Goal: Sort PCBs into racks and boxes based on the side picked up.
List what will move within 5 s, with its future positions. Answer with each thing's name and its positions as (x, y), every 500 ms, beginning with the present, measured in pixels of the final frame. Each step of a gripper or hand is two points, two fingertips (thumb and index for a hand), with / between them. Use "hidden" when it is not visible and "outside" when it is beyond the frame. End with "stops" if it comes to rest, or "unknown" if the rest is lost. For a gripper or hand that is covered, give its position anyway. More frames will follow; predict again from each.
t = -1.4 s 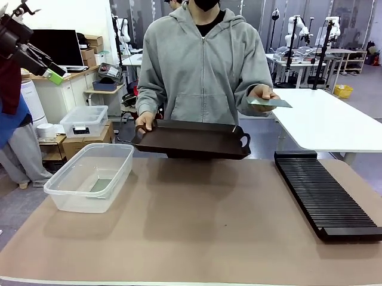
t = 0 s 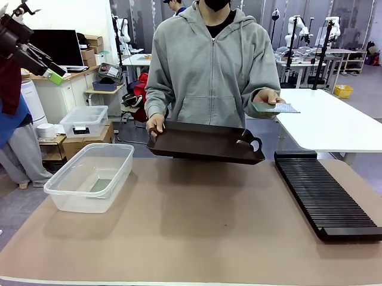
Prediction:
robot's right gripper: outside outside (370, 99)/(368, 78) (365, 105)/(361, 85) (339, 108)/(334, 83) (318, 111)/(317, 83) (302, 120)/(302, 94) (302, 120)/(303, 94) (293, 121)/(295, 94) (285, 114)/(288, 96) (283, 111)/(285, 99)

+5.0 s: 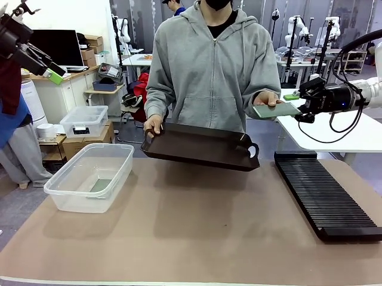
green circuit board: (277, 110) (279, 110) (280, 110) (281, 110) (281, 110) (281, 110) (282, 110) (281, 110) (283, 110) (298, 108) (326, 105)
dark brown tray with handles: (200, 147) (200, 147) (201, 147) (201, 146) (201, 146) (199, 147) (195, 147) (197, 146) (203, 142) (205, 138) (208, 139)
hand on the right: (272, 105)/(279, 111) (273, 105)/(280, 111) (274, 105)/(281, 111) (275, 105)/(281, 111) (276, 104)/(282, 111) (277, 95)/(283, 115) (276, 91)/(282, 124) (268, 110)/(274, 134) (257, 126)/(259, 141) (251, 128)/(256, 139) (255, 129)/(259, 138)
robot's right gripper: (283, 111)/(285, 99) (283, 108)/(283, 106) (284, 110)/(284, 109) (287, 108)/(287, 107) (286, 108)/(286, 108) (286, 108)/(286, 108) (286, 108)/(286, 108) (286, 108)/(286, 108) (286, 109)/(287, 108) (303, 107)/(303, 106) (334, 103)/(335, 103)

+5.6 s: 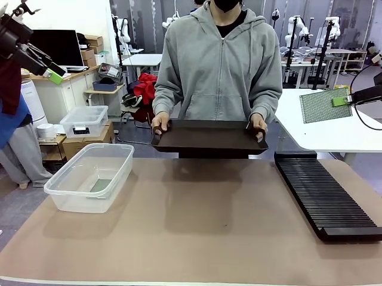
green circuit board: (326, 105) (330, 114) (336, 127) (338, 132) (338, 132) (335, 151) (329, 160) (323, 164) (318, 167) (317, 170) (316, 172)
robot's right gripper: (333, 103)/(333, 103) (336, 112)/(337, 112) (347, 126)/(347, 126) (345, 131)/(345, 131) (345, 131)/(345, 131) (341, 149)/(341, 150) (334, 158)/(335, 159) (327, 162)/(327, 162) (324, 166)/(324, 166) (321, 170)/(322, 171) (321, 171)/(321, 171)

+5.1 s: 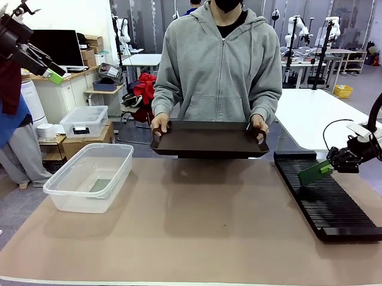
green circuit board: (316, 172) (317, 173) (317, 173) (316, 173) (316, 173) (313, 172) (312, 171) (313, 173) (315, 174) (318, 177) (321, 180)
robot's right gripper: (321, 171)/(321, 171) (322, 171)/(322, 171) (322, 171)/(322, 172) (321, 171)/(321, 172) (321, 172)/(321, 172) (319, 170)/(319, 170) (317, 169)/(317, 170) (318, 172)/(318, 172) (320, 174)/(321, 174) (325, 179)/(326, 179) (324, 179)/(328, 183)

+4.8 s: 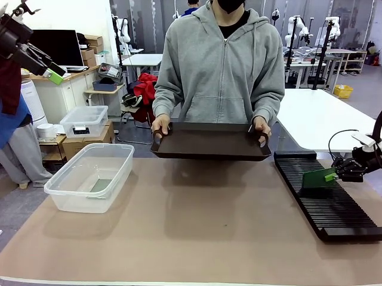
robot's right gripper: (325, 179)/(326, 179) (325, 184)/(332, 190) (326, 174)/(340, 188) (333, 164)/(348, 178) (337, 158)/(352, 171) (336, 160)/(351, 173) (335, 145)/(348, 158) (329, 108)/(339, 118) (343, 91)/(346, 98) (366, 84)/(367, 92) (365, 84)/(367, 91)

